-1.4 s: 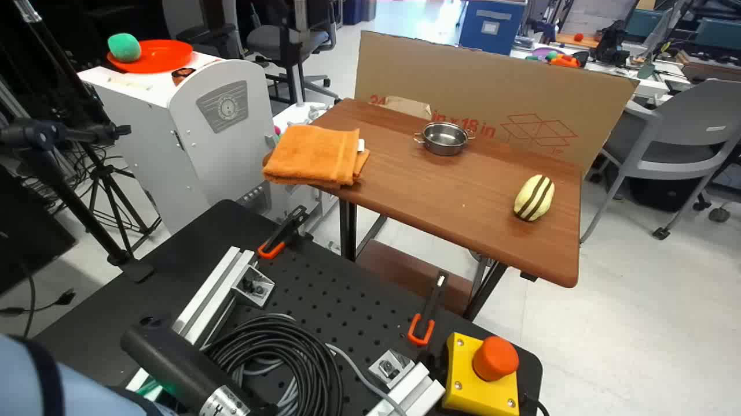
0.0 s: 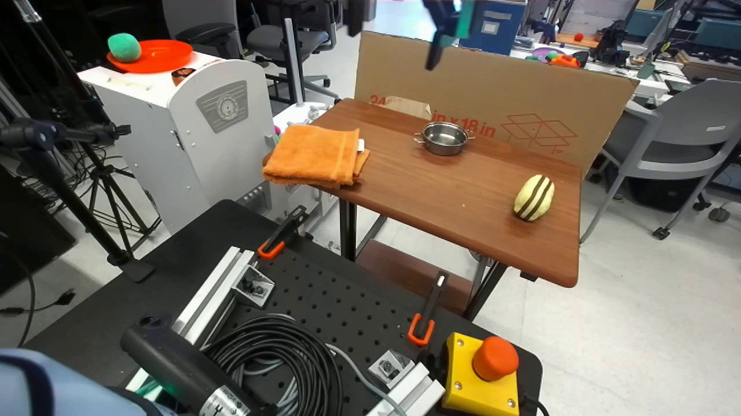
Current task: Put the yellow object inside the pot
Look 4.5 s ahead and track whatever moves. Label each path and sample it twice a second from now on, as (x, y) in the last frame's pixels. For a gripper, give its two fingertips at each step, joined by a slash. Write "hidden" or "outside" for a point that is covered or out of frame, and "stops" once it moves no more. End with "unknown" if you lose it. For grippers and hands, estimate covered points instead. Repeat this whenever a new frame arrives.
yellow plush toy with dark stripes: (534, 198) (534, 198) (534, 198) (534, 198) (534, 198) (514, 175) (488, 145) (459, 114) (437, 116) (437, 124)
gripper: (431, 65)/(361, 36) (558, 94)/(489, 65) (570, 149)/(510, 119) (584, 198)/(527, 169) (577, 201)/(524, 178) (547, 207)/(508, 189) (516, 178)/(504, 173) (463, 112)/(458, 110) (439, 117)/(434, 115) (441, 125)/(436, 123)

